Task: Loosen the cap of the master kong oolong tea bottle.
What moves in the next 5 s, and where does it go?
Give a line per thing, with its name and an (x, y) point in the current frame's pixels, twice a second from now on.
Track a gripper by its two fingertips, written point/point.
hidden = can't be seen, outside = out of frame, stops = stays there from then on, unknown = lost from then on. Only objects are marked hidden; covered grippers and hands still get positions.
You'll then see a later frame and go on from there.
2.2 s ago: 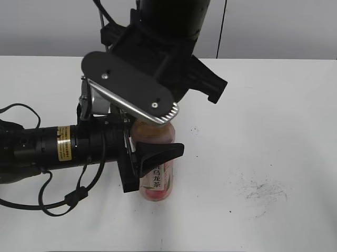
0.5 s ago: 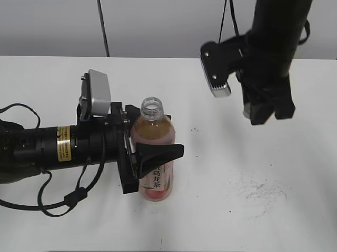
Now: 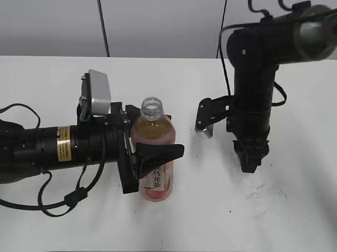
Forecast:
robot's left gripper: (176, 126)/(183, 147) (176, 126)/(183, 147) (175, 125)/(183, 148) (175, 123)/(184, 148) (172, 101)/(183, 127) (169, 79)/(182, 107) (154, 39)/(171, 69) (102, 43)/(126, 63) (9, 91)/(43, 92) outside outside
robot's right gripper: (247, 170)/(244, 159) (238, 187)/(252, 167) (233, 169)/(247, 156) (233, 168)/(247, 155) (232, 166)/(246, 153) (229, 160)/(244, 147) (228, 152)/(244, 140) (228, 149)/(245, 137) (228, 120)/(248, 110) (272, 95)/(297, 82) outside

